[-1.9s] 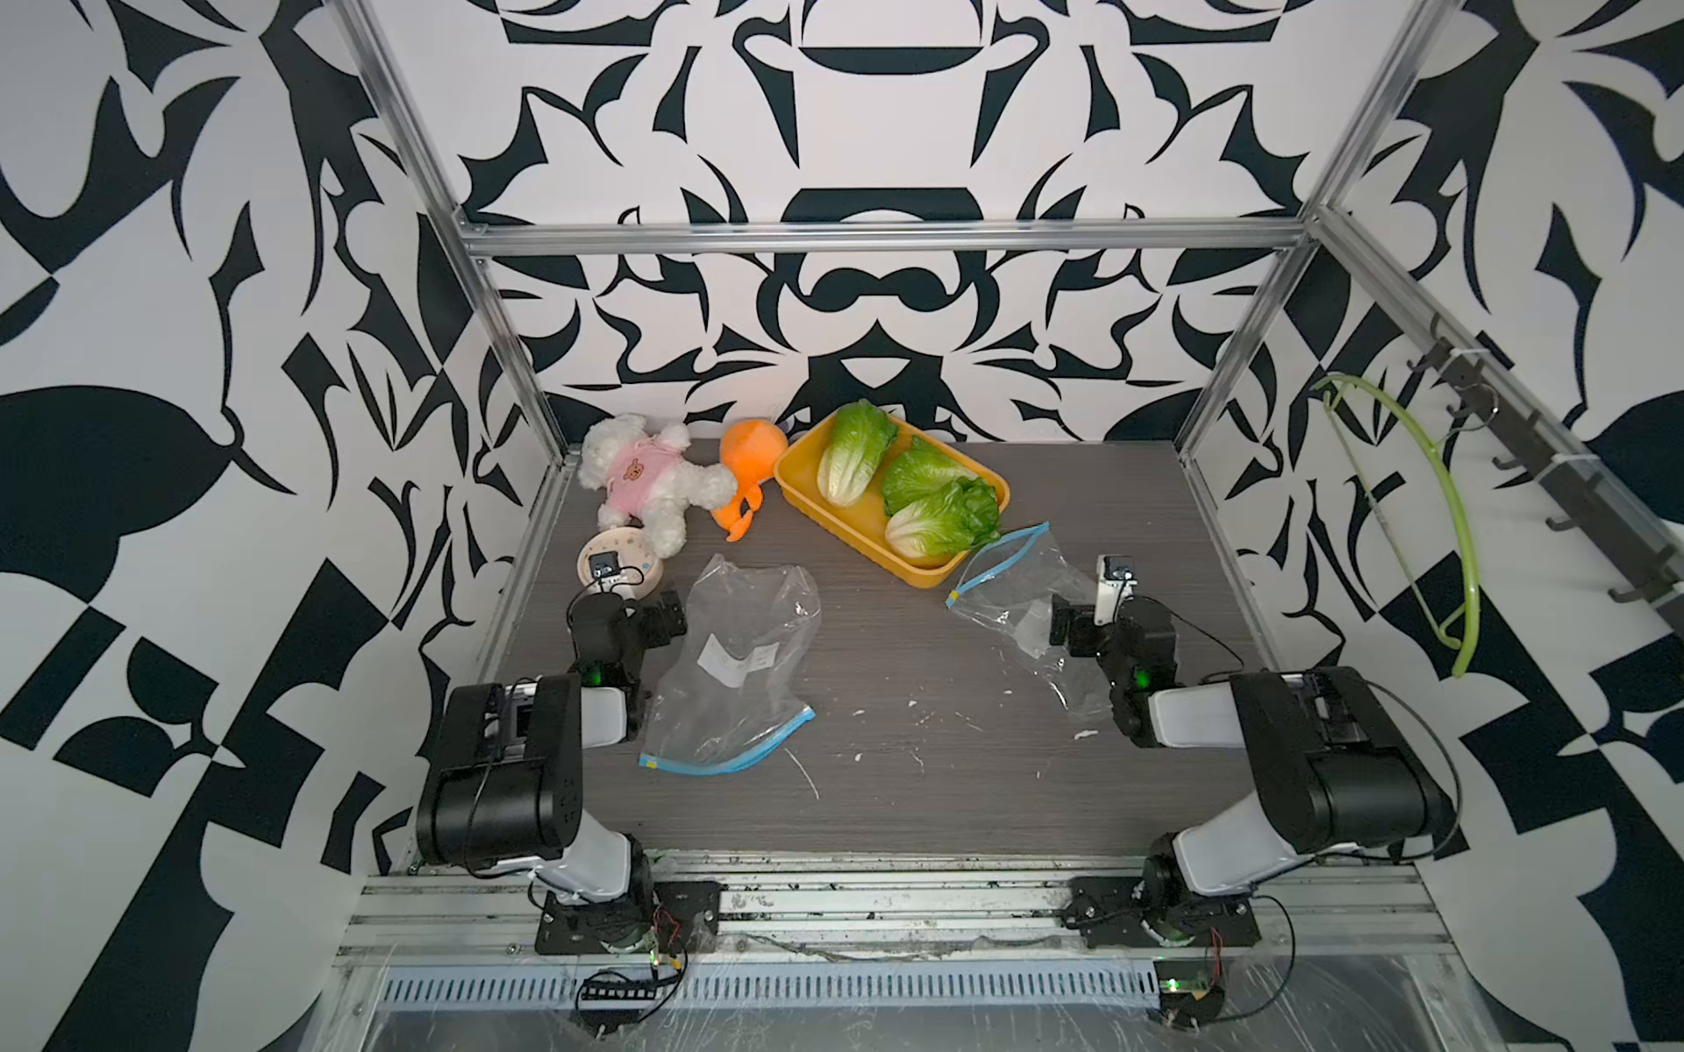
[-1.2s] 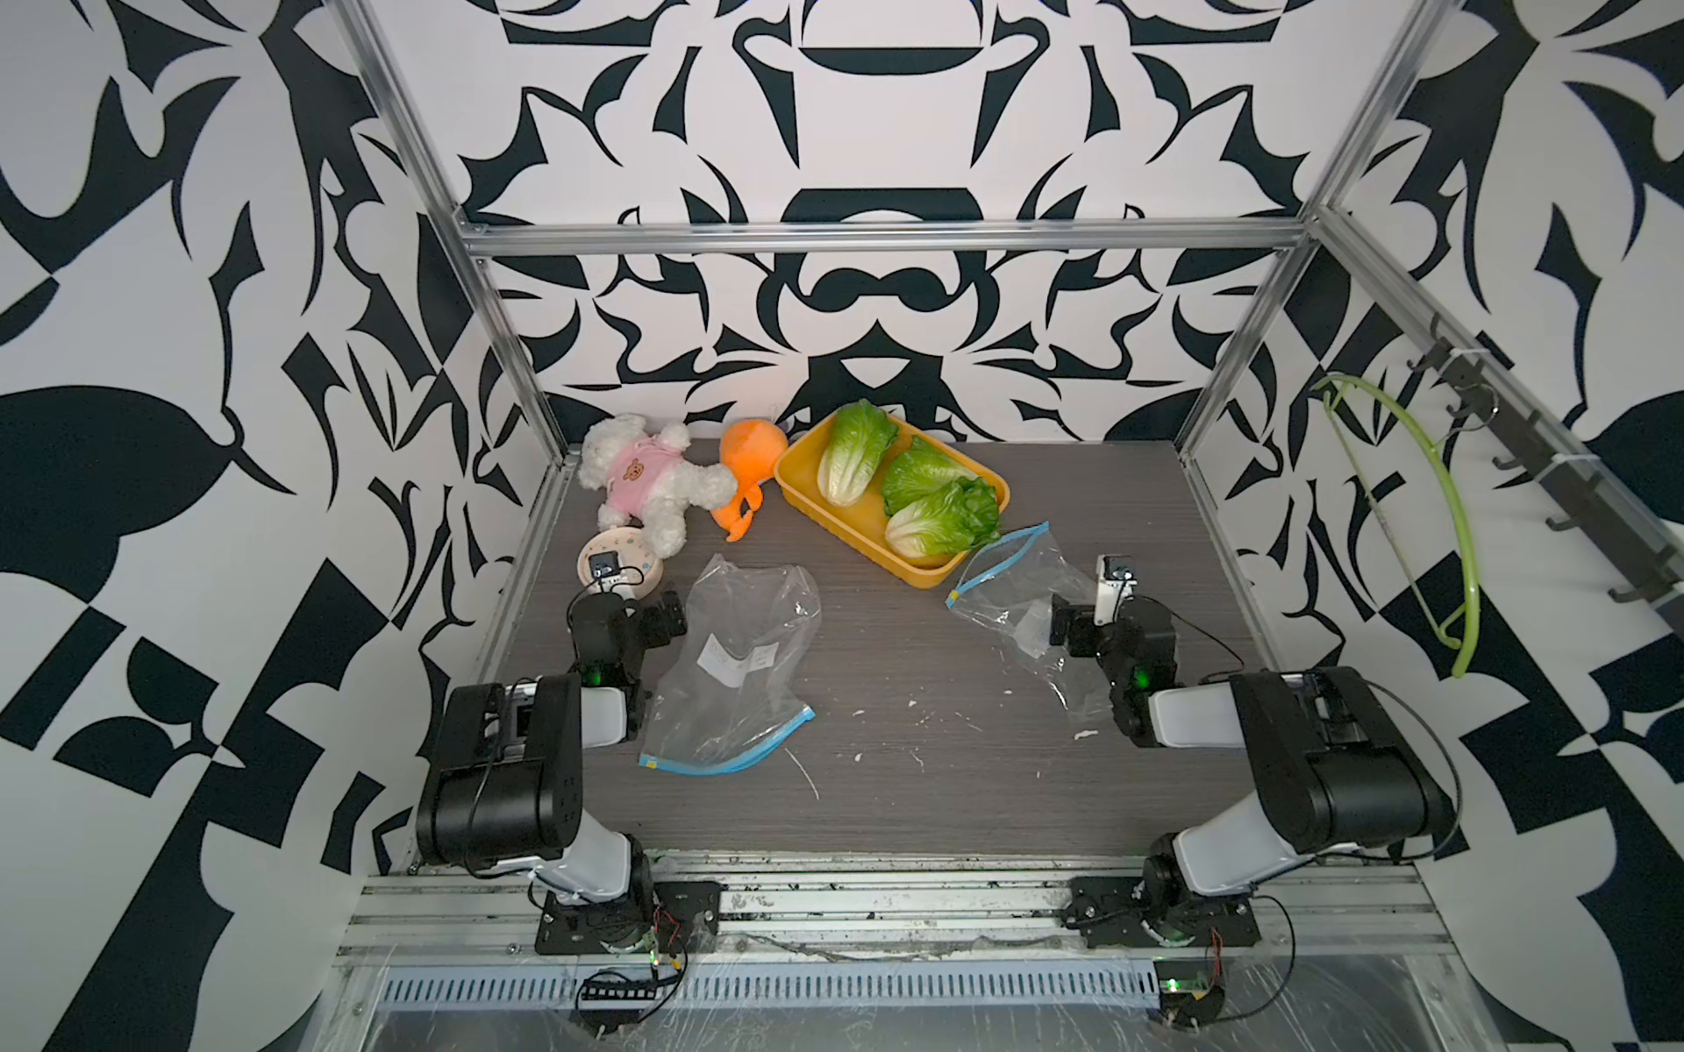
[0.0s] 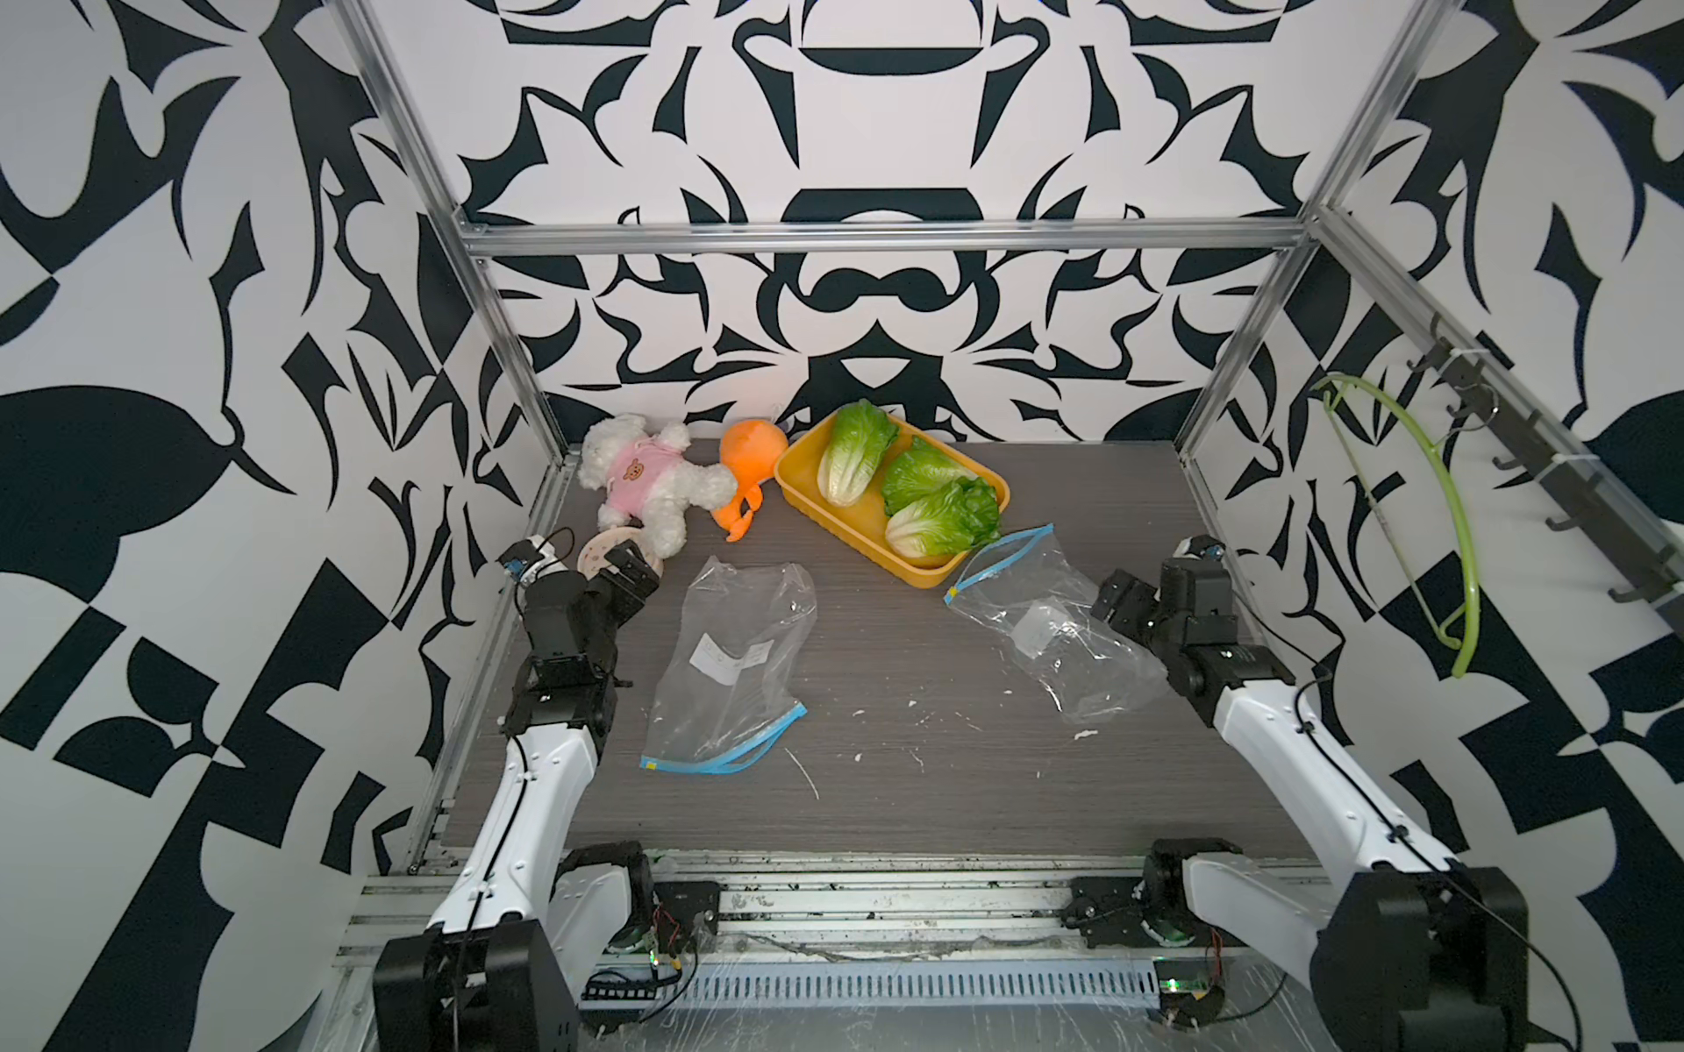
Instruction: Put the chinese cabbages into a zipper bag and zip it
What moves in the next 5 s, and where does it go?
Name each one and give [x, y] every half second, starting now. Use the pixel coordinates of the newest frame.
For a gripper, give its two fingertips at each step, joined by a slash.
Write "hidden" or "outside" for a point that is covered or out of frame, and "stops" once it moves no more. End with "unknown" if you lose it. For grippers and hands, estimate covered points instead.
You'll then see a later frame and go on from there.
chinese cabbage: [945, 521] [945, 521] [945, 521] [935, 519] [931, 521] [963, 521] [985, 521] stops
chinese cabbage: [852, 452] [852, 452] [852, 452] [843, 456] [819, 480] [842, 490] [858, 497] stops
clear zipper bag: [1055, 623] [1055, 623] [1055, 626] [1057, 634] [1061, 640] [1084, 647] [1102, 653] [1097, 646] stops
left gripper: [626, 544]/[655, 584] [739, 563]/[753, 608] [797, 565]/[800, 613] [797, 562]/[802, 610] [796, 563]/[802, 611] [791, 585]/[796, 634] [782, 606]/[788, 657] [764, 621]/[774, 670] [755, 627]/[768, 673] [754, 622]/[768, 665] [761, 617]/[774, 657]
right gripper: [1113, 573]/[1095, 615] [987, 560]/[974, 608] [924, 547]/[913, 581] [935, 542]/[926, 568] [953, 541]/[945, 559] [994, 534]/[986, 554] [997, 531]/[989, 558] [889, 635]/[884, 675] [813, 721]/[816, 760] [775, 746]/[788, 781] [764, 736]/[782, 769]

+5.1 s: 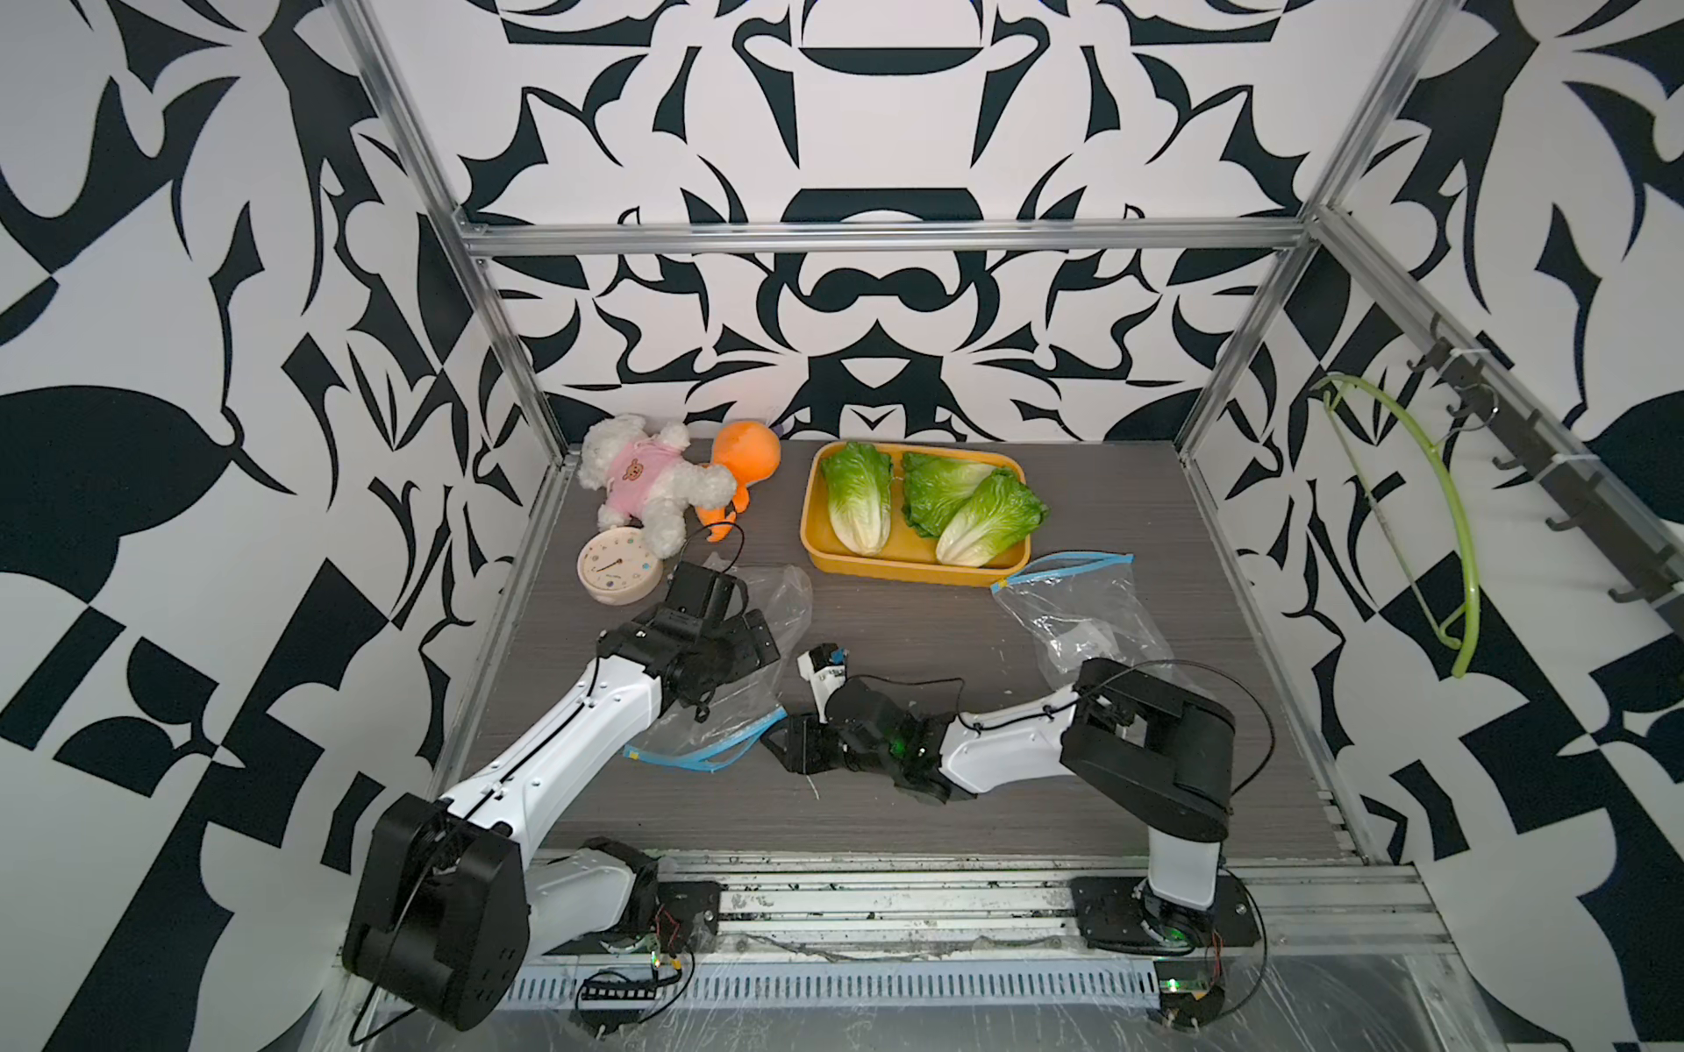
clear zipper bag: [721, 668] [721, 668] [721, 664] [732, 659] [756, 656] [784, 653] [823, 646] [817, 634] [757, 617] [734, 623] [743, 639]
left gripper: [763, 618]/[776, 657] [765, 616]/[778, 655] [766, 622]/[779, 657] [759, 622]/[774, 656] [772, 626]/[782, 665] [826, 652]/[823, 703] [917, 657]/[926, 702] [895, 647]/[901, 687] [840, 627]/[846, 661] [818, 615]/[822, 643] [814, 611]/[817, 633]
right gripper: [763, 734]/[782, 765] [754, 749]/[775, 783] [750, 737]/[767, 772] [767, 730]/[774, 762] [801, 704]/[805, 730] [844, 654]/[849, 674] [884, 628]/[892, 648] [877, 625]/[885, 651] [835, 619]/[843, 649] [817, 628]/[824, 655] [822, 645]/[828, 665]

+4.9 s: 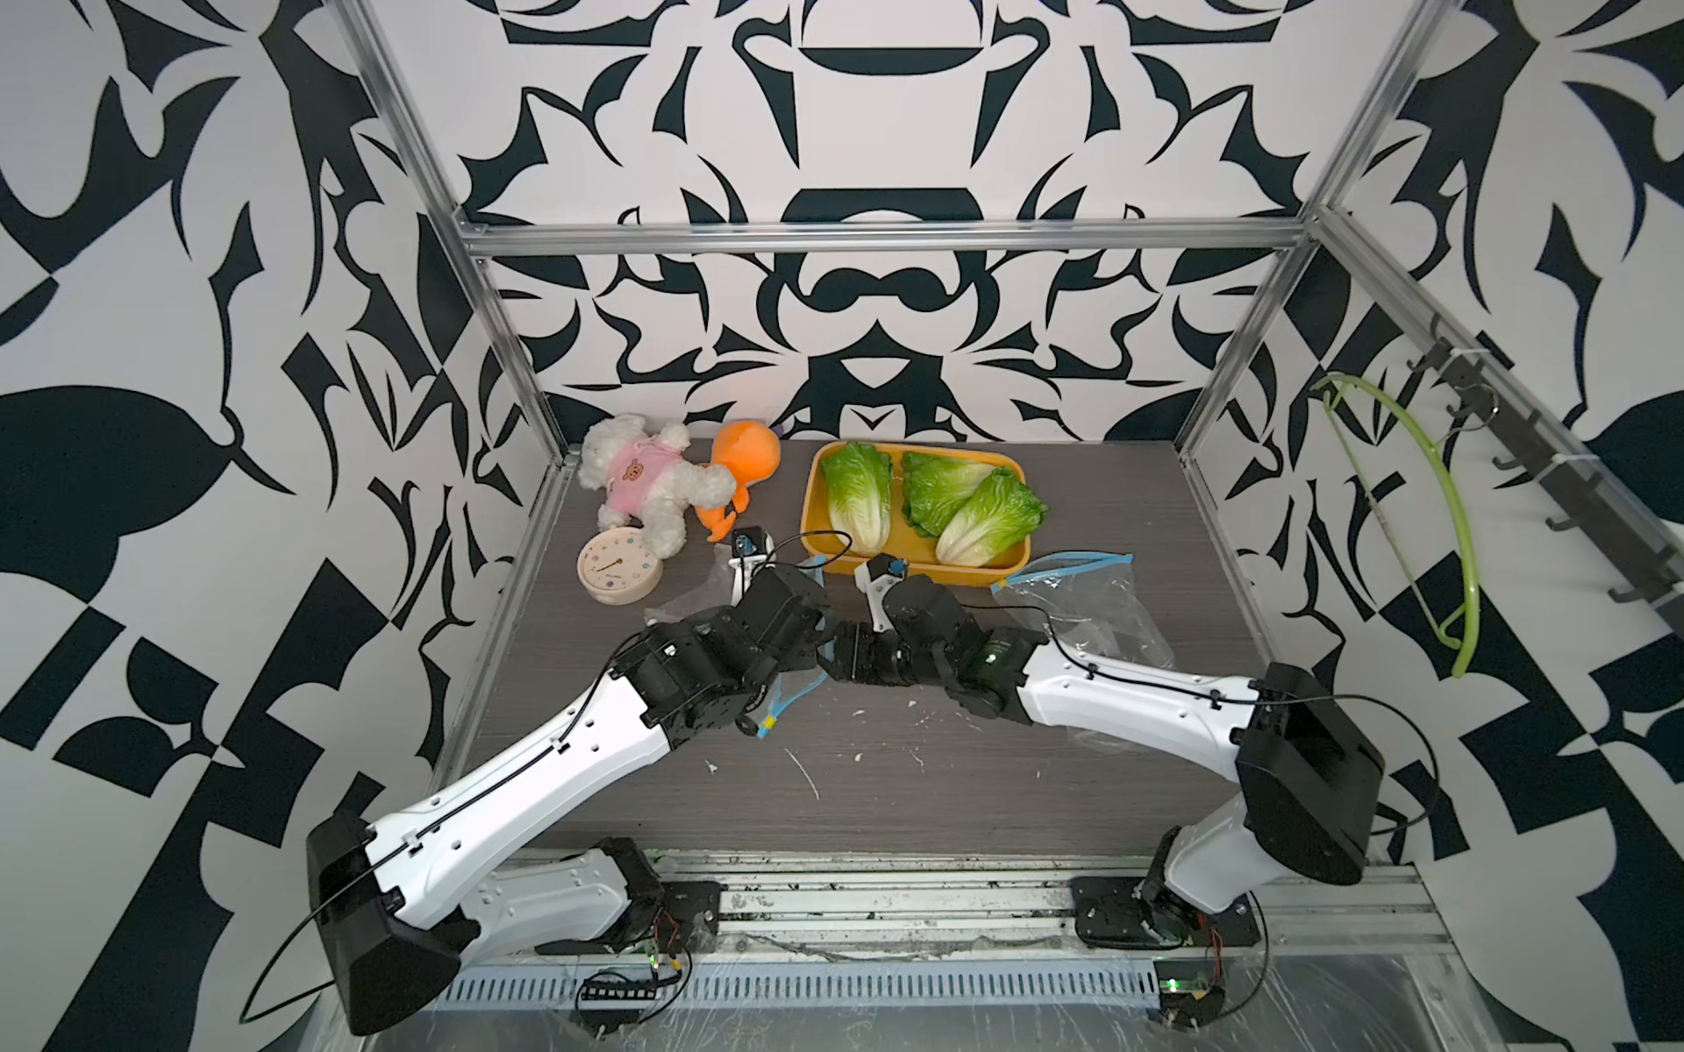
clear zipper bag: [739, 639] [752, 639] [765, 635] [757, 630] [760, 623] [769, 615] [774, 615] [774, 615] [775, 614] [782, 613] [796, 613]
left gripper: [818, 610]/[821, 634] [804, 612]/[806, 632] [798, 609]/[801, 625] [813, 594]/[817, 608] [836, 581]/[841, 593] [851, 573]/[856, 584] stops
right gripper: [818, 644]/[824, 665] [833, 646]/[838, 665] [858, 649]/[861, 671] [870, 615]/[880, 644] [950, 523]/[954, 553] [1022, 460]/[1017, 494] [1015, 449]/[1004, 480] [1006, 482]/[998, 510] [1004, 497]/[995, 523] [1019, 483]/[1009, 511] [1040, 474]/[1030, 503]

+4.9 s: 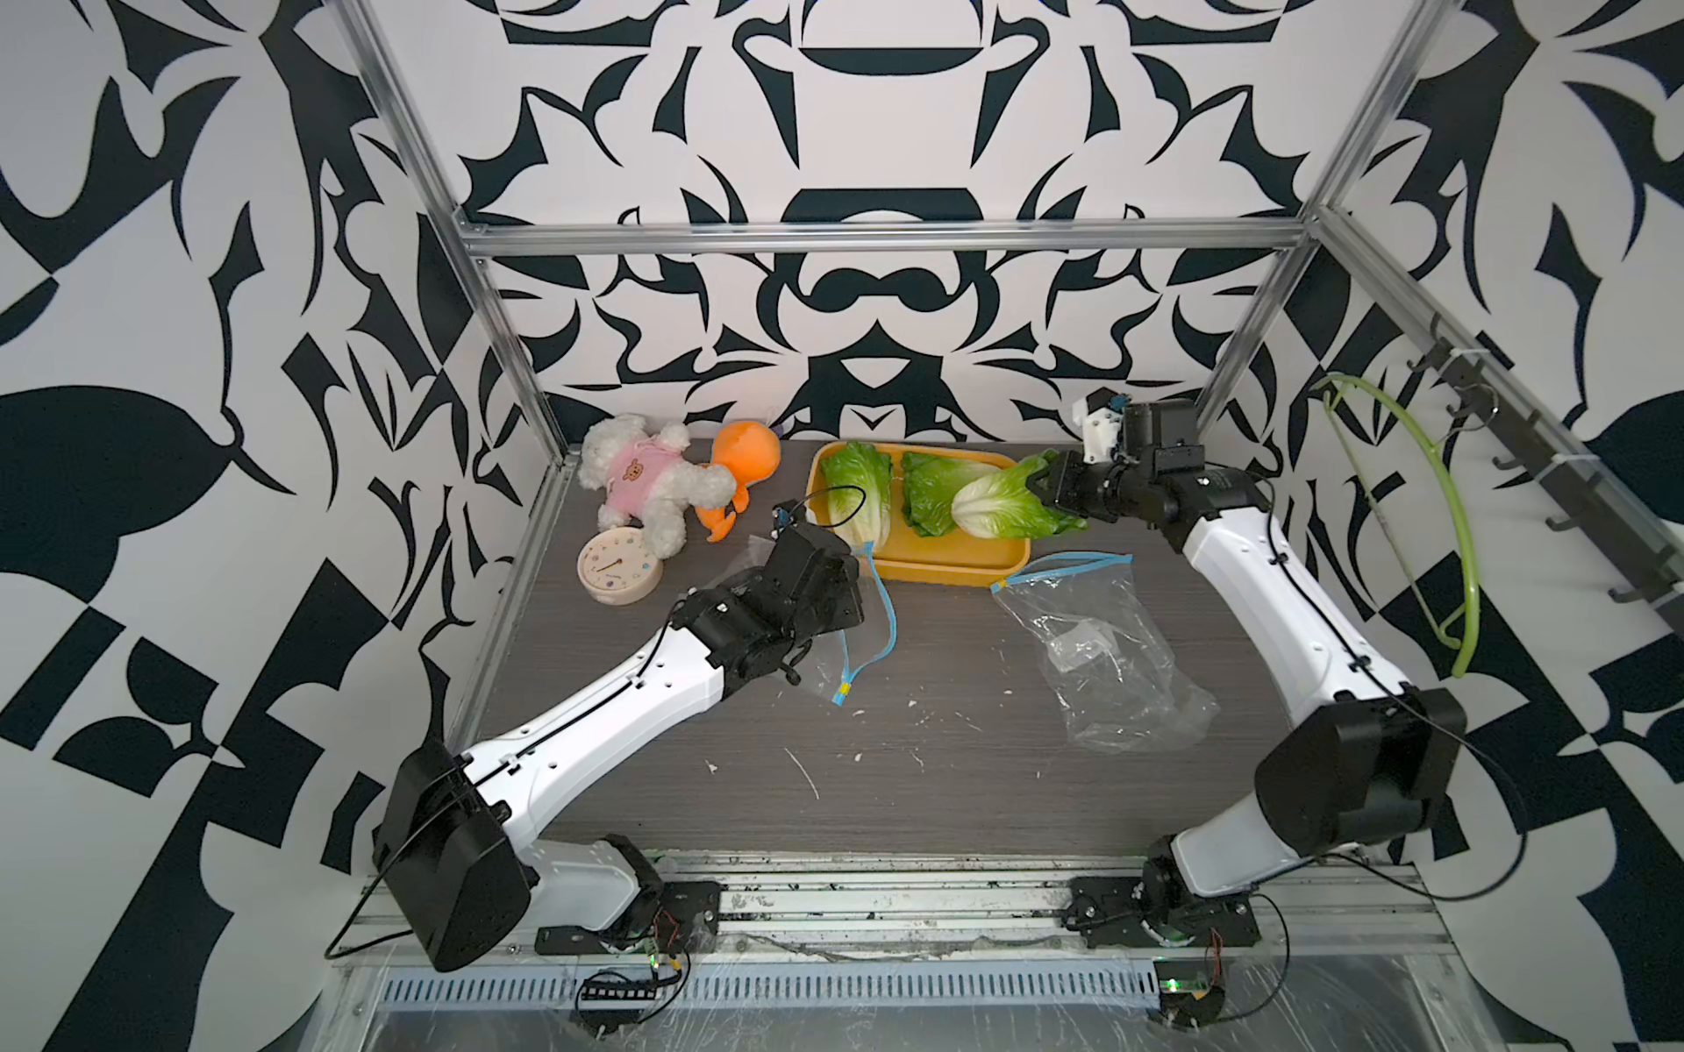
chinese cabbage: [1016, 502] [976, 543] [937, 586] [902, 605] [872, 618] [864, 609] [851, 615] [840, 615] [848, 617] [852, 605] [854, 604]
clear zipper bag: [795, 613] [804, 616] [811, 618] [791, 605] [776, 595] [771, 600] [755, 598] [750, 591] [771, 593] stops
right gripper: [1045, 468]/[1034, 497] [1008, 512]/[1003, 538] [960, 555]/[958, 579] [928, 578]/[927, 601] [899, 594]/[899, 615] [885, 585]/[885, 606] [871, 592]/[871, 613] [859, 593]/[859, 616] [858, 600]/[860, 624] [885, 594]/[890, 613] [908, 613]/[915, 628]

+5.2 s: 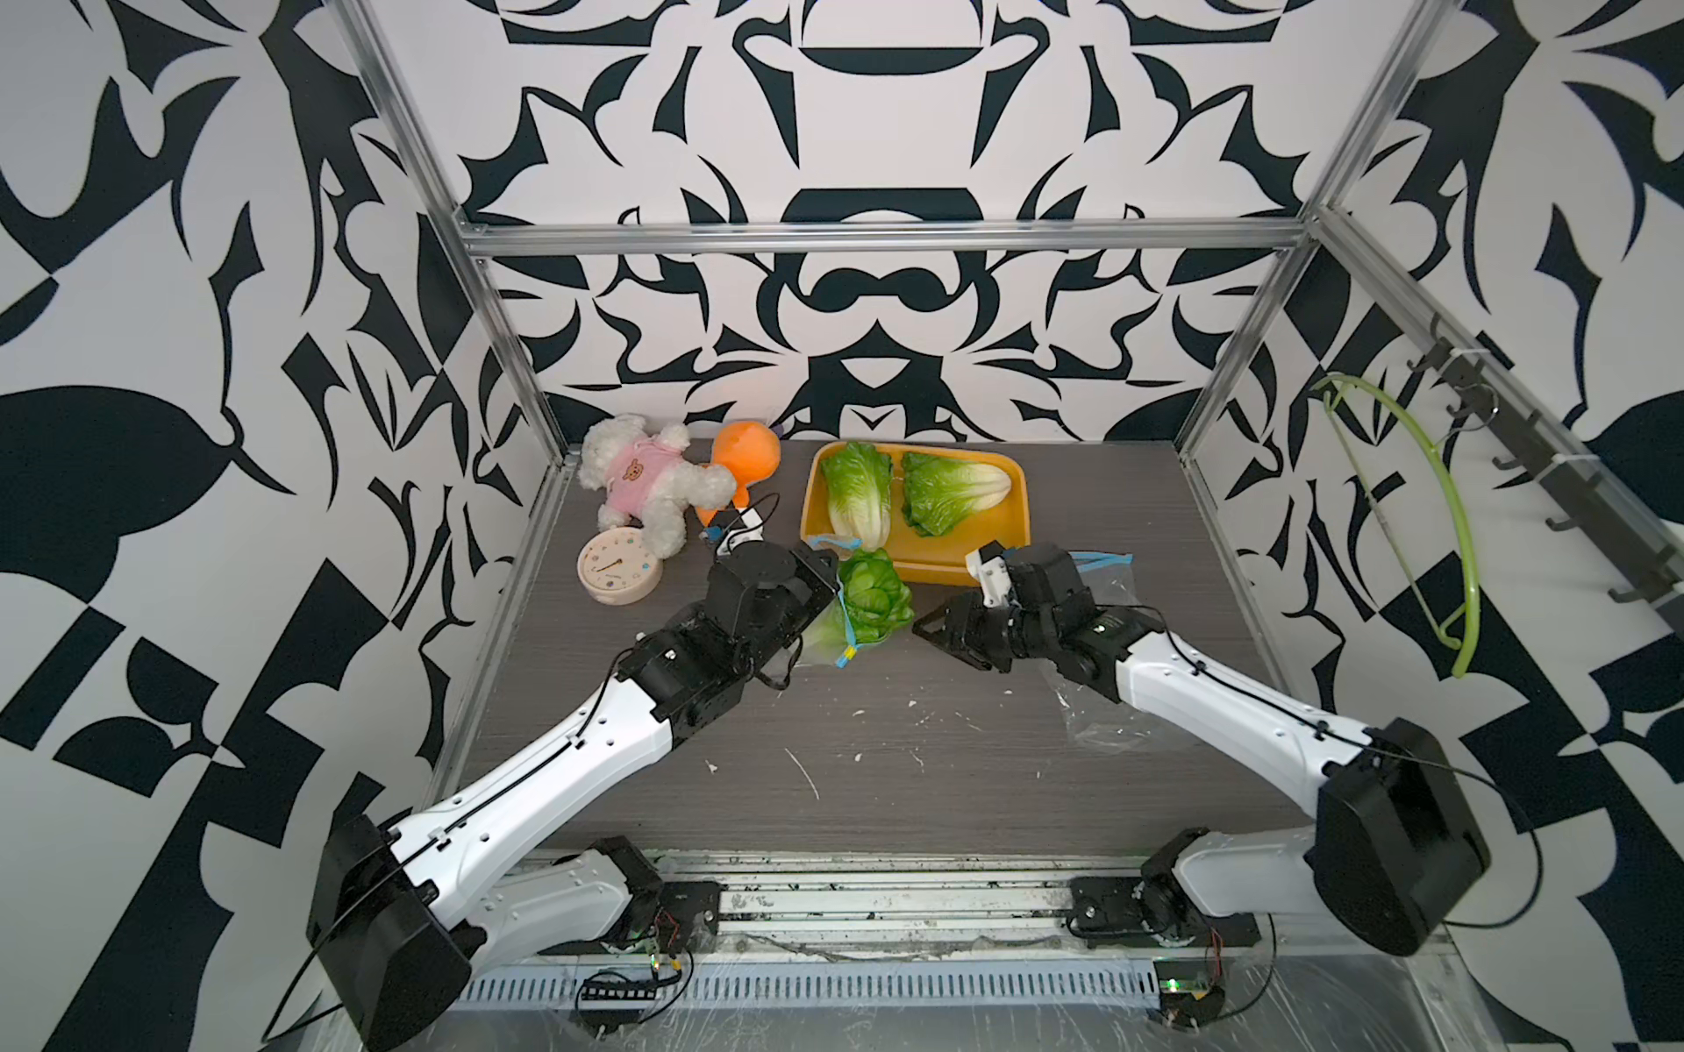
chinese cabbage: [855, 605] [855, 603] [857, 602] [858, 602] [835, 557] [815, 537] [802, 550] [799, 556] [809, 587] [752, 622] [750, 647]
clear zipper bag: [776, 600] [776, 600] [776, 600] [776, 600] [793, 568] [794, 547] [782, 553] [796, 549] [805, 559] [765, 582] [763, 608]
left gripper: [829, 565]/[834, 576] [829, 565]/[834, 576] [829, 565]/[834, 576] [829, 565]/[834, 576] [791, 541]/[797, 552] [769, 523]/[775, 533] [770, 532]/[776, 543] [758, 537]/[763, 547] [760, 537]/[765, 547] [772, 535]/[777, 545] [797, 539]/[803, 550]
right gripper: [916, 623]/[924, 636] [910, 618]/[918, 631] [905, 615]/[912, 630] [900, 615]/[908, 631] [879, 555]/[885, 567] [854, 522]/[859, 532] [841, 523]/[847, 533] [848, 509]/[854, 520] [840, 504]/[845, 515] [819, 531]/[825, 543] [821, 565]/[832, 584]

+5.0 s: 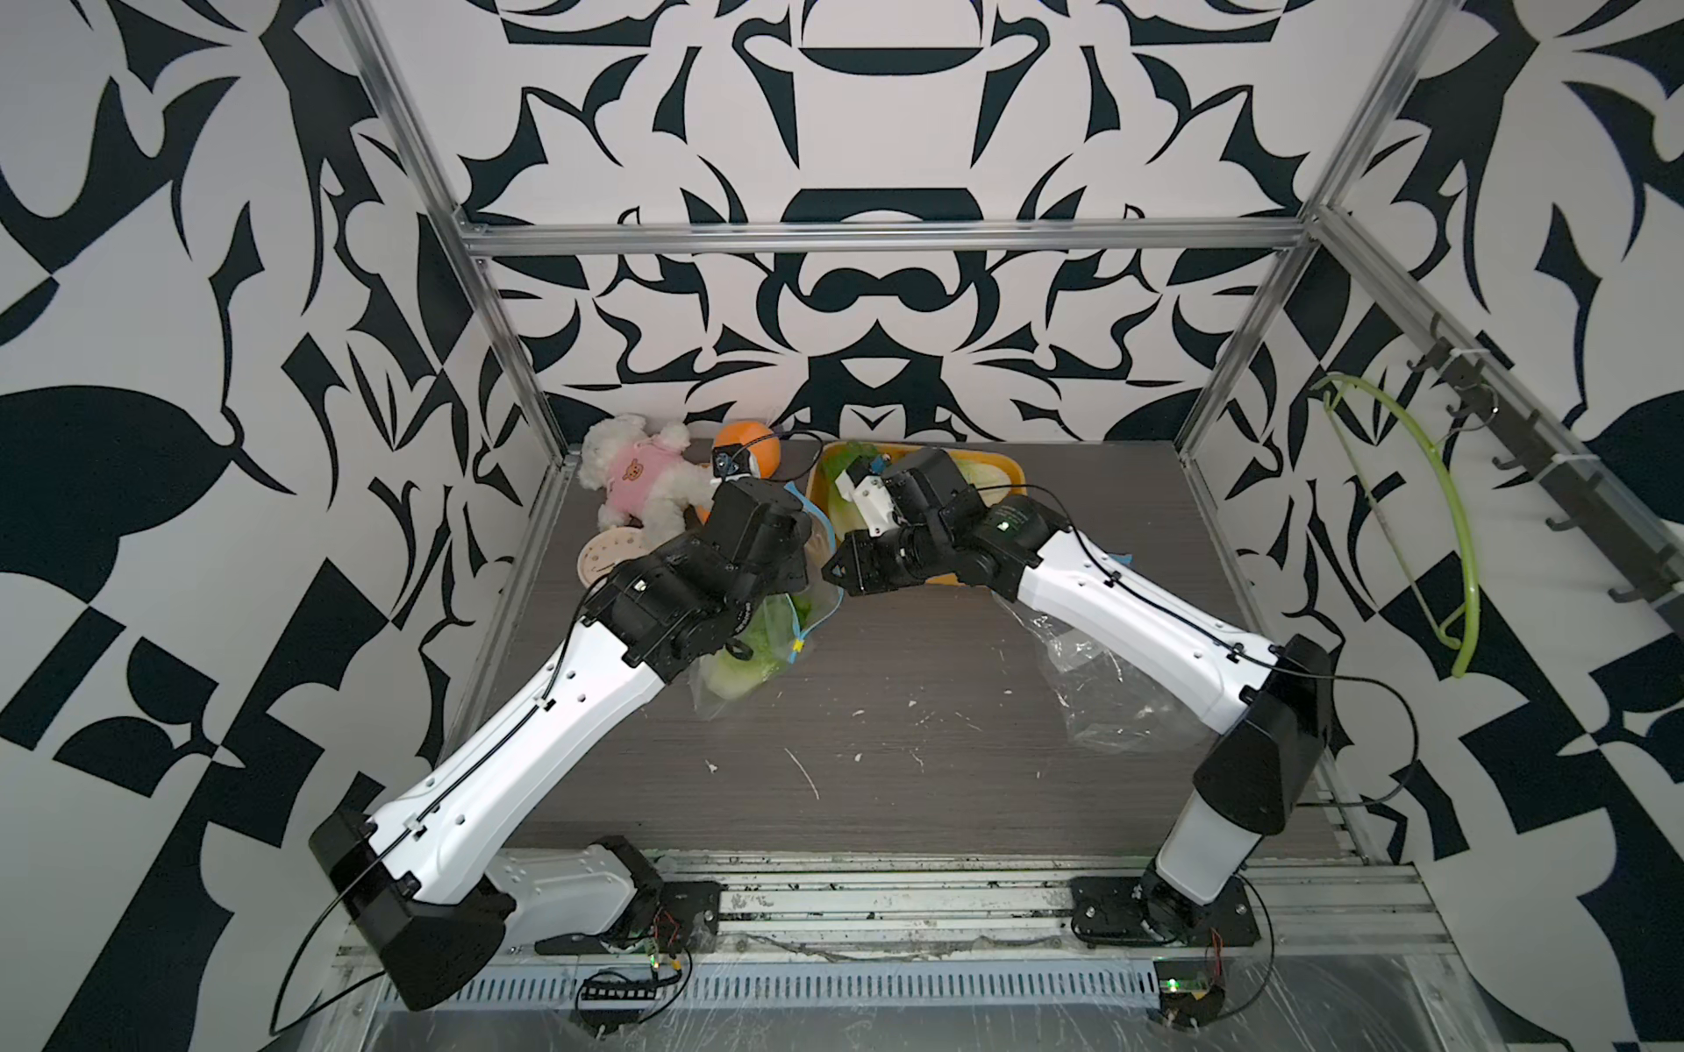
chinese cabbage: [952, 489] [952, 489] [952, 489] [952, 489] [952, 489] [952, 489] [957, 489] [969, 489] [979, 483] [986, 467] [995, 510]
clear zipper bag: [763, 608] [773, 611] [777, 616] [777, 622] [782, 623] [782, 623] [782, 623] [782, 623] [782, 623] [784, 623] [803, 636]
left gripper: [797, 539]/[803, 550] [801, 541]/[806, 551] [796, 548]/[801, 559] [790, 561]/[795, 571] [795, 565]/[800, 576] [795, 565]/[800, 576] [795, 565]/[800, 576] [795, 565]/[800, 576] [795, 567]/[801, 577] [797, 570]/[802, 581] [821, 586]/[826, 597]
right gripper: [821, 565]/[832, 584] [870, 518]/[878, 543] [919, 484]/[922, 513] [927, 477]/[931, 507] [891, 484]/[908, 514] [884, 494]/[910, 522] [899, 496]/[923, 522] [929, 493]/[951, 516] [964, 483]/[978, 506] [1005, 462]/[1003, 490] [1026, 502]/[1029, 526]

